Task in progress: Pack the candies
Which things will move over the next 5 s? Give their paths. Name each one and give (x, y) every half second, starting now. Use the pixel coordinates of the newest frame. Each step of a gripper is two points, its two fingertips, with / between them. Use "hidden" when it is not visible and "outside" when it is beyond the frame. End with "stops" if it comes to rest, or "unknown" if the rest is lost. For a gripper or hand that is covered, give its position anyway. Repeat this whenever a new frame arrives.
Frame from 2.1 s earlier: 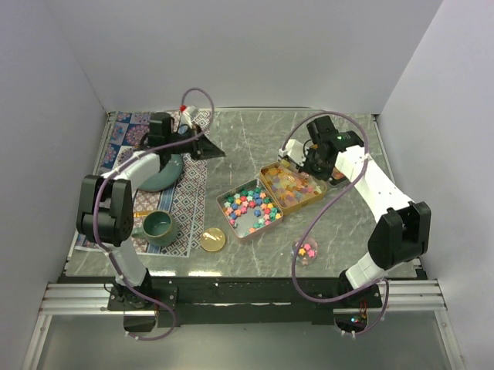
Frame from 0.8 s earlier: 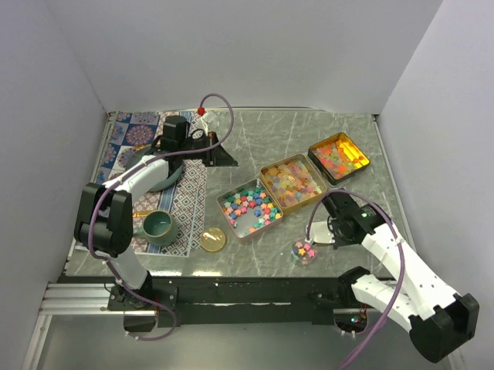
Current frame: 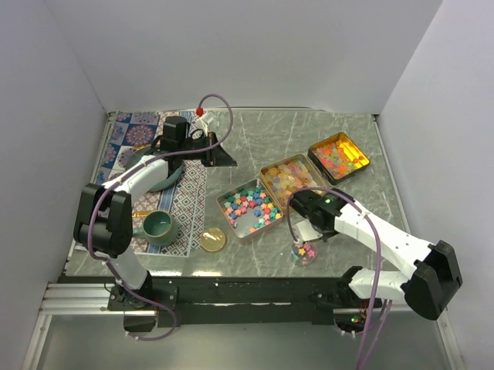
metal scoop: (312, 239) (311, 242) (306, 232) (282, 191) (266, 164) (265, 158) (267, 157) (271, 157) (294, 155) (337, 153) (341, 150)
robot's left gripper: (236, 163)/(236, 163) (237, 160)/(237, 160) (241, 160)/(245, 160) (237, 149)/(241, 145) (246, 153)/(250, 150) (256, 161)/(256, 160) (257, 162)/(257, 161) (257, 161)/(257, 161) (240, 144)/(247, 139) (229, 145)/(236, 139) (215, 141)/(222, 136)
robot's right gripper: (351, 217)/(350, 215) (354, 216)/(352, 215) (351, 211)/(349, 209) (314, 185)/(314, 183) (289, 169)/(289, 167) (282, 162)/(282, 160) (281, 166)/(282, 161) (282, 164)/(282, 163) (320, 159)/(320, 158) (359, 159)/(360, 157) (372, 151)/(373, 149)

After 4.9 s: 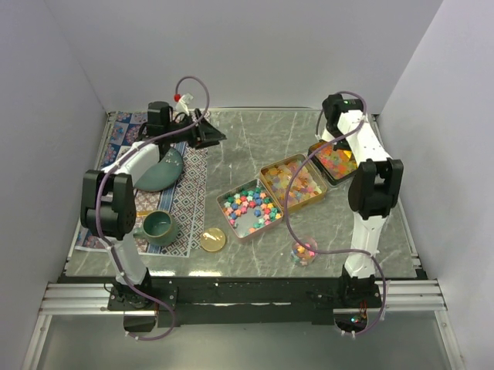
metal scoop: (342, 150) (338, 151) (337, 153) (336, 152) (342, 153) (348, 154) (350, 155) (353, 155) (356, 155) (353, 159) (347, 161)
robot's left gripper: (219, 142)/(225, 137) (207, 142)/(213, 136) (205, 142)/(212, 136) (206, 144)/(212, 138) (204, 144)/(211, 139) (204, 146)/(211, 141) (204, 145)/(211, 139) (205, 145)/(211, 139) (204, 147)/(211, 141) stops
robot's right gripper: (373, 153)/(374, 151) (371, 154)/(371, 152) (369, 157)/(369, 155) (367, 157)/(367, 155) (365, 160)/(366, 158) (368, 160)/(369, 158) (368, 157)/(369, 155) (376, 160)/(376, 157) (374, 153)/(375, 151) (376, 162)/(377, 160) (365, 166)/(365, 164)

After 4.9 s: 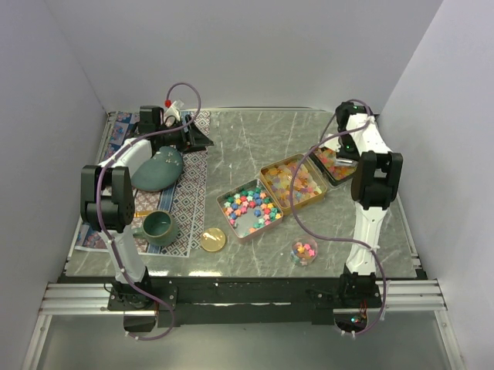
metal scoop: (348, 161) (341, 161) (335, 160) (333, 160) (331, 159) (329, 158) (327, 156) (322, 151) (324, 154) (327, 198) (324, 234)
dark tin of orange candies: (339, 161) (337, 161) (334, 160) (333, 159) (332, 158) (331, 156) (330, 153) (325, 149) stops
robot's left gripper: (206, 148)/(213, 143) (209, 149)/(216, 144) (211, 151)/(218, 147) (206, 150)/(214, 147) (206, 149)/(214, 146) (207, 150)/(215, 146) (208, 151)/(216, 147) (211, 150)/(219, 148) (214, 148)/(223, 146) (208, 138)/(218, 137) (205, 138)/(216, 138)
robot's right gripper: (367, 165)/(367, 163) (360, 170)/(361, 168) (354, 171)/(355, 169) (347, 173)/(348, 172) (340, 171)/(341, 170) (339, 172)/(340, 171) (337, 171)/(339, 170) (325, 179)/(326, 178) (336, 172)/(337, 171) (354, 202)/(354, 200) (356, 233)/(356, 231)

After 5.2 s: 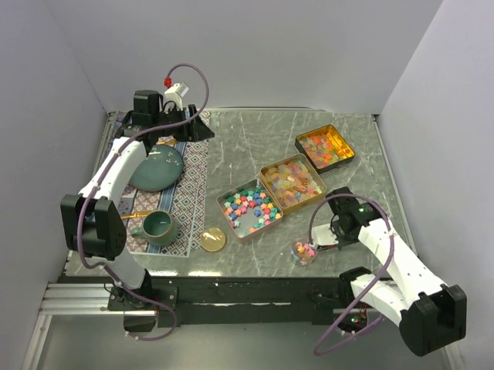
metal scoop: (321, 246) (316, 245) (313, 244) (311, 242) (304, 224) (283, 185) (258, 154) (257, 156) (257, 158) (259, 158) (269, 174)
robot's left gripper: (202, 133)/(214, 134) (201, 136)/(213, 137) (202, 136)/(213, 137) (204, 136)/(215, 135) (205, 137)/(216, 135) (218, 137)/(222, 134) (238, 149)/(243, 144) (245, 153)/(246, 151) (247, 154)/(247, 154) (248, 154)/(248, 154) (242, 150)/(245, 146)
robot's right gripper: (359, 233)/(358, 231) (352, 225)/(351, 222) (358, 221)/(357, 218) (354, 214)/(352, 212) (353, 213)/(352, 211) (314, 181)/(315, 179) (285, 168)/(286, 166) (277, 168)/(278, 166) (277, 168)/(280, 160) (276, 169)/(278, 164) (282, 168)/(283, 167)

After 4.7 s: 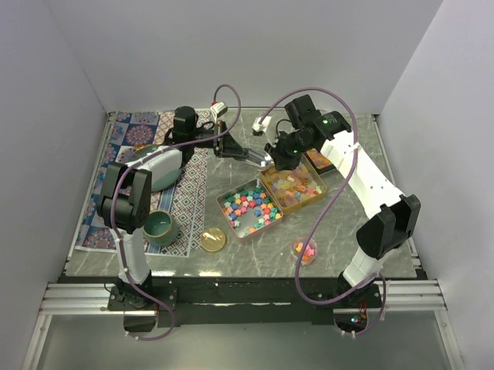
metal scoop: (259, 159) (274, 182) (277, 194) (265, 197) (252, 211) (243, 218) (239, 219) (236, 220) (231, 208) (230, 199) (283, 209)
silver tin of star candies: (249, 209) (249, 209) (249, 209) (249, 209) (250, 208) (249, 209) (245, 211) (238, 213) stops
round gold lid: (213, 240) (213, 240) (213, 240) (213, 240) (213, 240) (212, 240) (209, 241) (204, 245) stops
robot's left gripper: (248, 155)/(248, 155) (220, 133)/(227, 129) (184, 141)/(194, 137) (171, 150)/(181, 146) (167, 153)/(177, 151) (169, 153)/(179, 151) (169, 155)/(179, 152) (170, 156)/(180, 152) (171, 158)/(181, 153) (171, 154)/(180, 149) (173, 154)/(182, 148)
robot's right gripper: (276, 168)/(277, 167) (294, 171)/(294, 169) (295, 183)/(294, 181) (286, 180)/(285, 178) (276, 180)/(275, 178) (268, 186)/(267, 185) (266, 192)/(265, 191) (259, 214)/(259, 213) (256, 209)/(256, 207) (257, 203)/(257, 201) (312, 211)/(312, 209)

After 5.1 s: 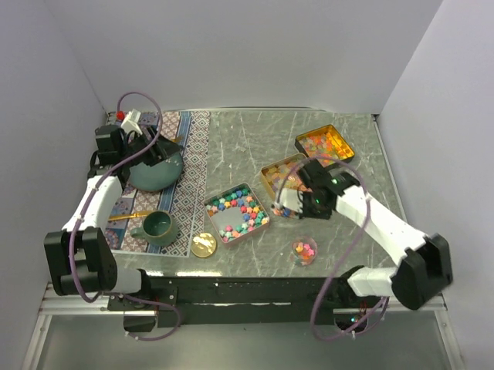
metal scoop: (292, 211) (313, 248) (316, 246) (320, 246) (309, 242) (312, 231) (328, 193) (359, 191) (371, 192) stops
robot's left gripper: (174, 152)/(183, 147) (181, 144)/(190, 140) (181, 143)/(190, 138) (180, 143)/(190, 139) (179, 143)/(188, 139) (178, 141)/(188, 137) (190, 138)/(200, 135) (199, 147)/(210, 145) (203, 155)/(215, 155) (199, 161)/(210, 167) (180, 185)/(191, 201)
robot's right gripper: (319, 215)/(319, 213) (350, 239)/(350, 237) (361, 230)/(360, 227) (363, 218)/(361, 216) (350, 214)/(348, 212) (352, 212)/(351, 210) (349, 210)/(350, 208) (374, 207)/(376, 207) (368, 205)/(379, 203) (345, 167)/(368, 162) (288, 186)/(300, 167)

